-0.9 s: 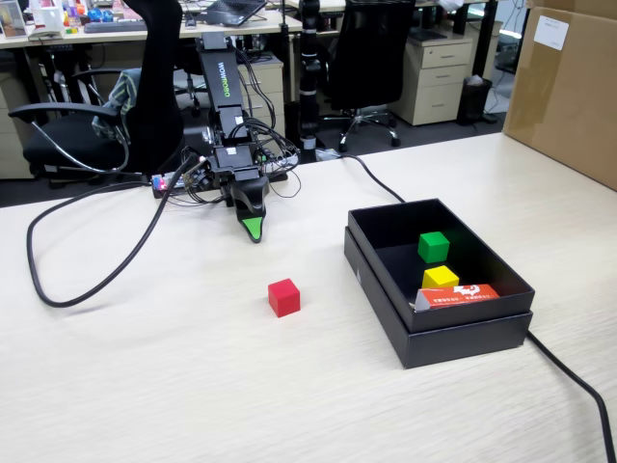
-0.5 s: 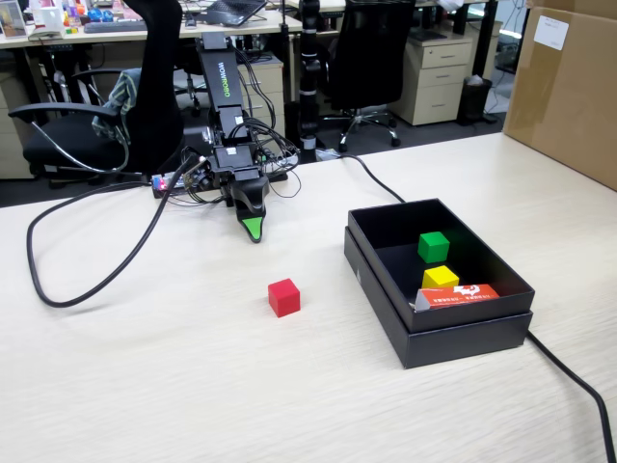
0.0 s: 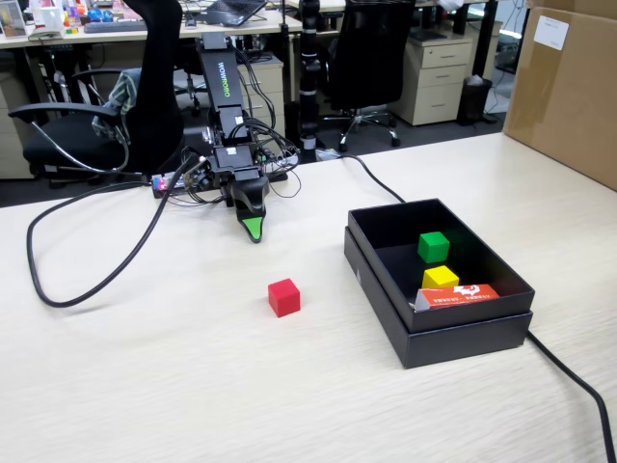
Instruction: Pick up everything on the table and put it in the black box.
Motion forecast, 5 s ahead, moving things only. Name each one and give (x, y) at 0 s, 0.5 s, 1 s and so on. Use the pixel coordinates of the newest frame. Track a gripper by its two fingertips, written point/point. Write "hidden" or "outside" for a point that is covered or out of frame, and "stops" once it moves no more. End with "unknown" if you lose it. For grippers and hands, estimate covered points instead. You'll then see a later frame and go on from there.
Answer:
red cube: (284, 298) (284, 298) (284, 298) (284, 298) (284, 298) (284, 298) (284, 297) (315, 279) (386, 256) (402, 261) (402, 263)
black robot gripper: (256, 240)/(257, 242) (256, 240)/(257, 242) (256, 240)/(257, 242) (258, 240)/(260, 244) (264, 241)/(270, 256) (274, 268)/(284, 290) (282, 298)/(289, 315) (313, 281)/(320, 295) (381, 257)/(396, 271) (390, 245)/(426, 256) (327, 177)/(353, 168)

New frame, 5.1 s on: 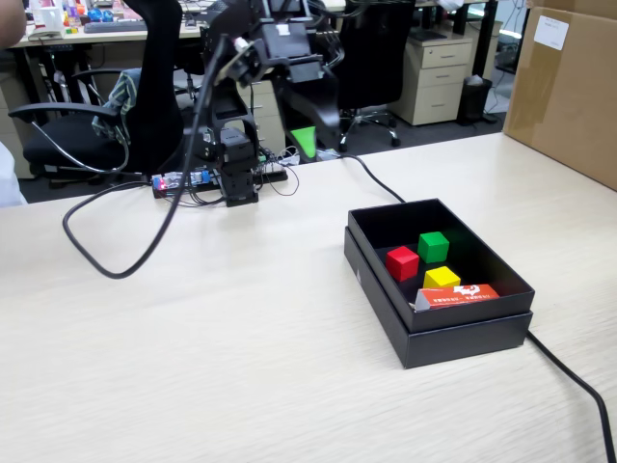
black robot gripper: (311, 160)/(334, 147) (259, 202)/(266, 191) (255, 230)/(259, 223) (256, 240)/(257, 242) stops

